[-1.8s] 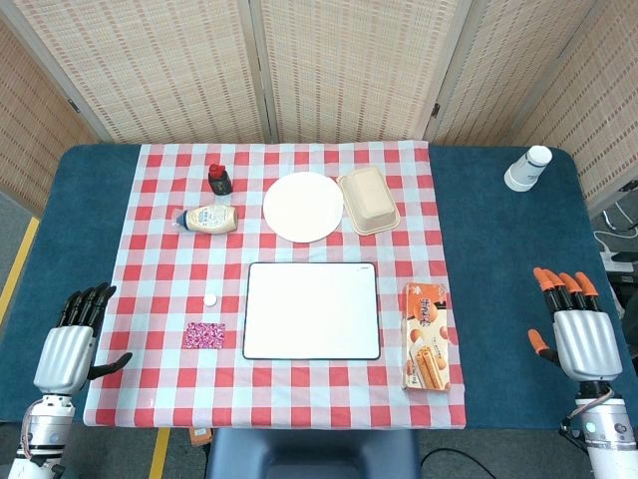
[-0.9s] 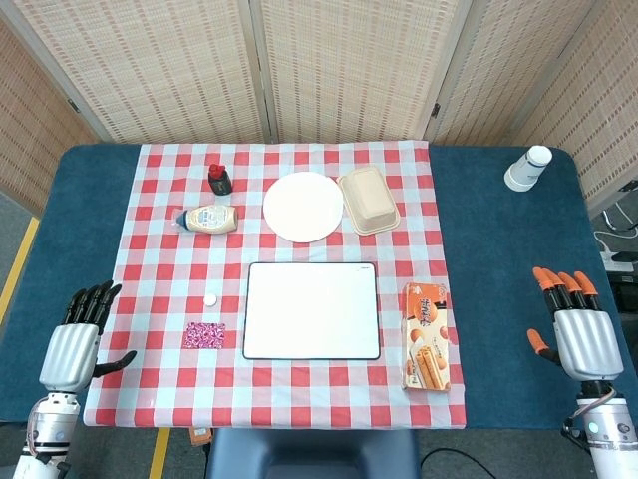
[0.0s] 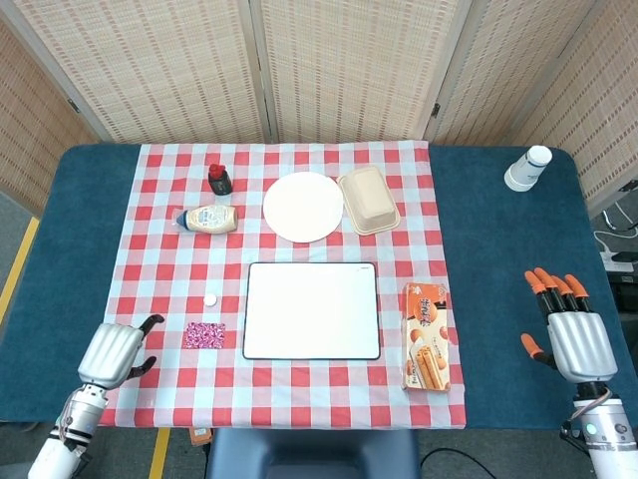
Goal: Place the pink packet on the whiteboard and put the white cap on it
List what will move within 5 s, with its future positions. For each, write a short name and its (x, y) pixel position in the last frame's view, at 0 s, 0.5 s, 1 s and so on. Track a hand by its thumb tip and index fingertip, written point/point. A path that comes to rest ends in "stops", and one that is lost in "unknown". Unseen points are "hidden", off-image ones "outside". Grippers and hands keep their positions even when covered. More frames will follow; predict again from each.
pink patterned packet: (204, 335) (204, 335) (204, 335) (204, 335) (204, 335) (204, 335) (204, 335) (204, 335) (204, 335) (204, 335) (227, 321)
left robot hand: (155, 358)/(162, 319) (177, 364)/(187, 326) (192, 356)/(202, 317) (199, 355)/(208, 318) (200, 353)/(208, 318) (199, 350)/(207, 318) (197, 349)/(205, 318) (196, 350)/(204, 320) (195, 350)/(202, 321) (194, 350)/(201, 322) (217, 335)/(223, 307)

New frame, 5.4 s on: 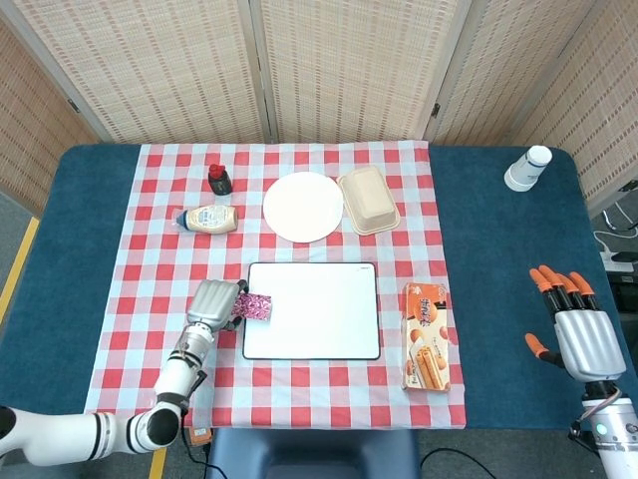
pink patterned packet: (251, 306) (280, 295) (291, 304) (301, 312) stops
left robot hand: (239, 319)/(246, 291) (271, 309)/(275, 281) (284, 317)/(286, 290) (294, 325)/(297, 298) (275, 315)/(276, 286) (231, 303)/(231, 275) (215, 313)/(217, 291) (210, 309)/(211, 287) stops

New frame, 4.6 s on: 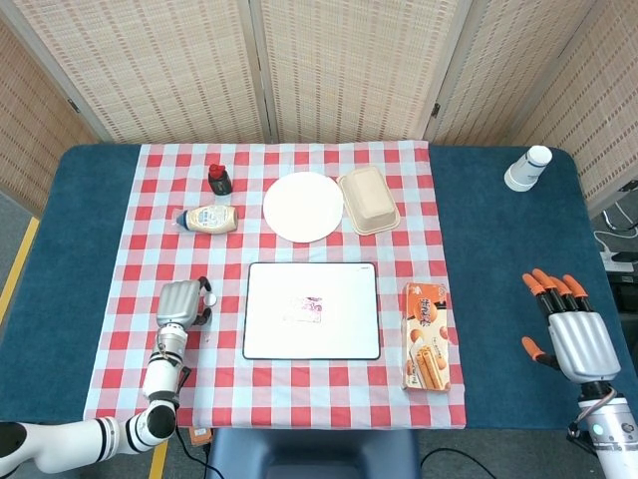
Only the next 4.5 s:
small white cap: (210, 299) (210, 299) (210, 300) (224, 299) (278, 306) (299, 309) (308, 310) stops
left robot hand: (209, 309)/(209, 289) (210, 309)/(210, 291) (211, 309)/(211, 293) (223, 307)/(225, 291) (276, 315)/(280, 298) (297, 318)/(302, 300) (307, 319)/(312, 301) (305, 316)/(310, 289) (258, 309)/(261, 269) (220, 303)/(221, 252)

